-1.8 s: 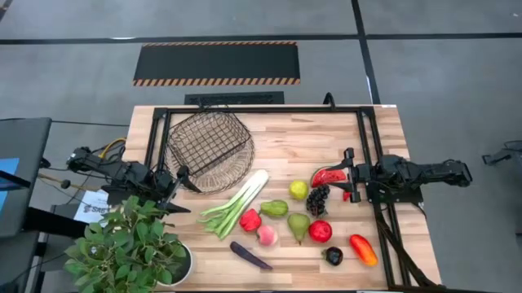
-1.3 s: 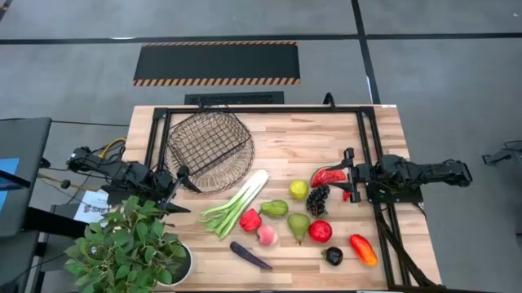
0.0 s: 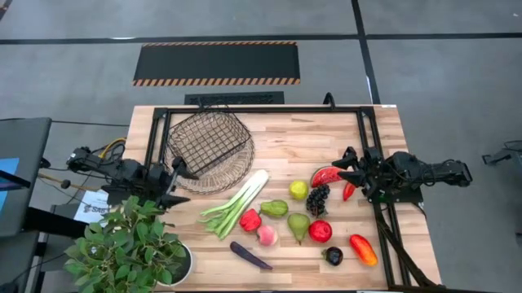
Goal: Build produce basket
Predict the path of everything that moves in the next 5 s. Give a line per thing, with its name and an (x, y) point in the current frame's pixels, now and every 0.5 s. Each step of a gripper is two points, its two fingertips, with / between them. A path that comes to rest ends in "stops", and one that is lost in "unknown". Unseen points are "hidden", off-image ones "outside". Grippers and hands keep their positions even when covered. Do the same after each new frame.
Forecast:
robot's left gripper: (198, 177)/(189, 195) (197, 160)/(194, 174) (197, 155)/(196, 167) (190, 147)/(189, 160) (192, 147)/(192, 161) (215, 157)/(218, 175) (240, 168)/(243, 186) (253, 188)/(256, 205) (253, 202)/(254, 220) (251, 206)/(252, 225) (251, 211)/(253, 228)
robot's right gripper: (337, 169)/(332, 160) (332, 161)/(330, 153) (332, 161)/(330, 153) (334, 158)/(333, 149) (330, 150)/(332, 140) (315, 154)/(321, 142) (313, 156)/(318, 145) (313, 157)/(319, 145) (313, 157)/(319, 146) (313, 158)/(319, 147) (311, 161)/(317, 150)

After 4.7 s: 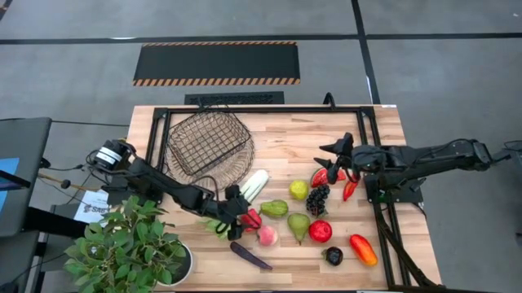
red bell pepper: (250, 220) (251, 221) (253, 221) (256, 221) (259, 208) (249, 177) (231, 147) (217, 130) (216, 126) stops
robot's left gripper: (252, 208)/(253, 227) (251, 213)/(252, 228) (252, 214)/(253, 227) (258, 210)/(259, 222) (262, 200)/(263, 213) (246, 161)/(250, 175) (215, 126)/(224, 137) (209, 121)/(219, 131) (202, 113)/(213, 120) (208, 116)/(219, 122) (210, 120)/(221, 126)

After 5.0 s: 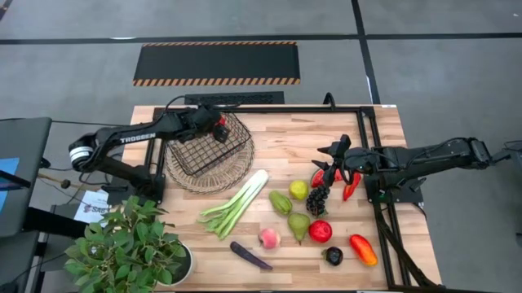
robot's left gripper: (210, 120)/(221, 126) (211, 125)/(222, 132) (209, 122)/(221, 130) (208, 119)/(222, 129) (230, 122)/(243, 135) (256, 146)/(264, 164) (271, 171)/(273, 192) (284, 192)/(279, 211) (284, 195)/(278, 213) (280, 197)/(276, 211) (280, 198)/(278, 209)
robot's right gripper: (311, 161)/(317, 150) (312, 161)/(318, 150) (312, 161)/(318, 150) (312, 161)/(318, 150) (312, 161)/(318, 150) (312, 161)/(318, 151) (313, 165)/(320, 157) (312, 167)/(319, 158) (310, 173)/(317, 164) stops

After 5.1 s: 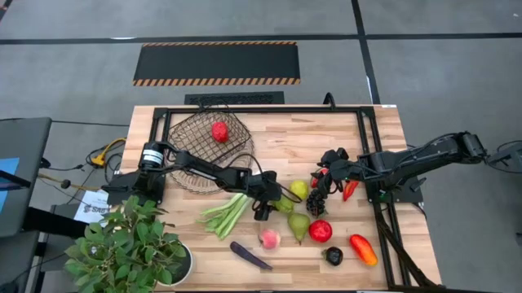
green chayote: (281, 203) (273, 173) (262, 147) (237, 131) hidden hidden (227, 134) (228, 140) (223, 147) (217, 152) (217, 152)
robot's left gripper: (281, 197)/(280, 208) (279, 177)/(279, 189) (239, 128)/(246, 138) (218, 118)/(227, 126) (216, 120)/(224, 128) (216, 126)/(224, 133) (218, 136)/(225, 143) (220, 137)/(229, 144) (223, 134)/(235, 143) (246, 127)/(256, 140) (279, 159)/(284, 175)

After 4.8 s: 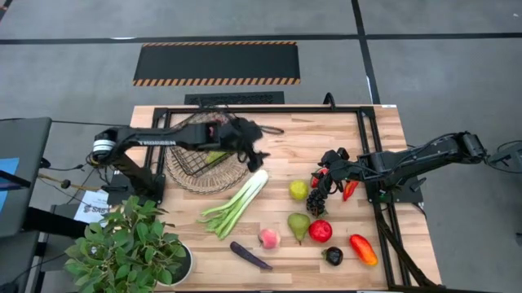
robot's left gripper: (268, 144)/(275, 160) (290, 170)/(293, 186) (296, 176)/(299, 192) (296, 178)/(297, 194) (293, 185)/(294, 197) (292, 182)/(295, 195) (292, 173)/(297, 191) (296, 169)/(300, 188) (299, 169)/(302, 188) (299, 174)/(302, 193) (299, 177)/(301, 196)

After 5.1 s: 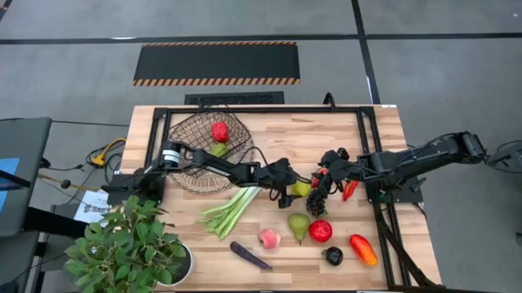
yellow lemon: (300, 187) (298, 184) (296, 181) (290, 171) (252, 140) (210, 126) hidden hidden hidden (190, 149) hidden
robot's left gripper: (298, 178)/(300, 197) (299, 181)/(301, 195) (295, 178)/(298, 191) (284, 160)/(290, 173) (239, 127)/(250, 139) (194, 127)/(208, 133) (191, 135)/(204, 140) (198, 134)/(214, 140) (206, 126)/(224, 134) (238, 132)/(254, 144) (255, 144)/(268, 159)

